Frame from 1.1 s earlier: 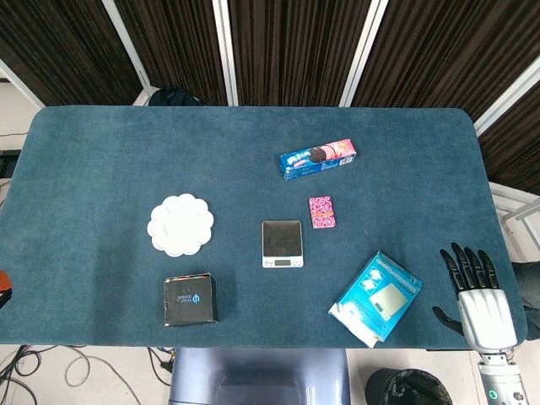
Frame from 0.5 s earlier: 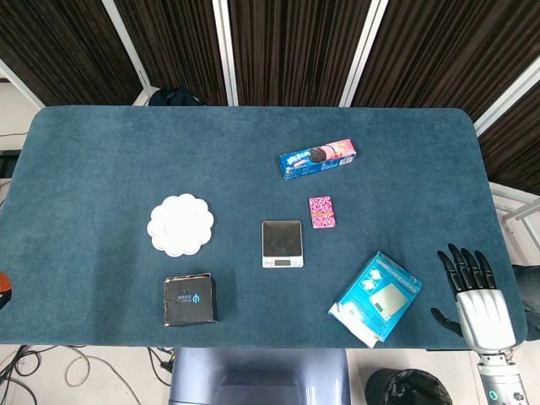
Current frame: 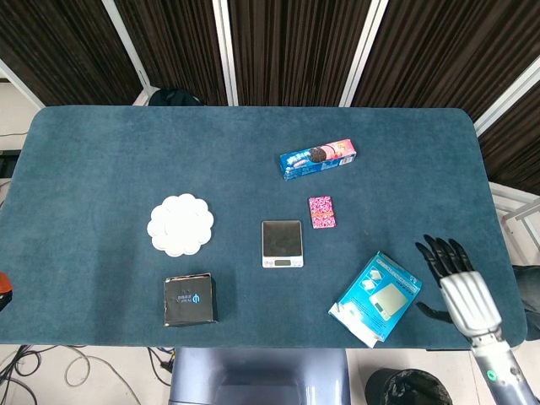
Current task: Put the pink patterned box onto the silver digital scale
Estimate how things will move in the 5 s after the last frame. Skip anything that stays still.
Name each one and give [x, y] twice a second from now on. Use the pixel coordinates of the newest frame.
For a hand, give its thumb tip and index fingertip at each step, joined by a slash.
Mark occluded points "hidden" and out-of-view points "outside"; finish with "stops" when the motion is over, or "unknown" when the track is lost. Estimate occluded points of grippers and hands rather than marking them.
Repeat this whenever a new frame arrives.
pink patterned box: [321, 212] [321, 212] [321, 212] [321, 212] [321, 212] [321, 213] [321, 213] [310, 214] [278, 227] [275, 234] [283, 238]
five-fingered robot hand: [418, 303]/[417, 244] [366, 266]/[343, 210] [342, 241]/[322, 189] [338, 241]/[321, 192] [332, 233]/[316, 191] [327, 231]/[312, 192] [324, 230]/[310, 191] [313, 232]/[298, 191] [283, 244]/[264, 203] [279, 251]/[259, 212] [289, 255]/[268, 216]

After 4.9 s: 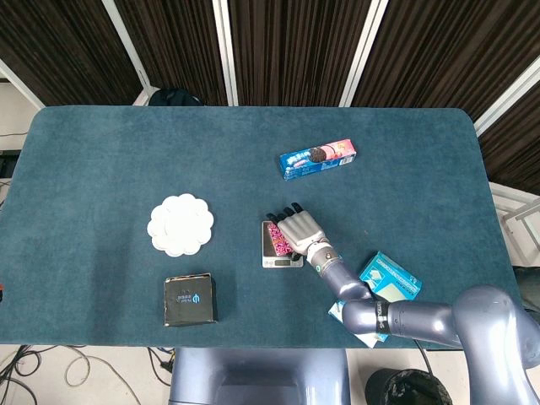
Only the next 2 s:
five-fingered robot hand: [289, 255]/[267, 215] [293, 257]/[272, 217] [316, 254]/[292, 211] [412, 279]/[403, 227] [447, 304]/[451, 253]

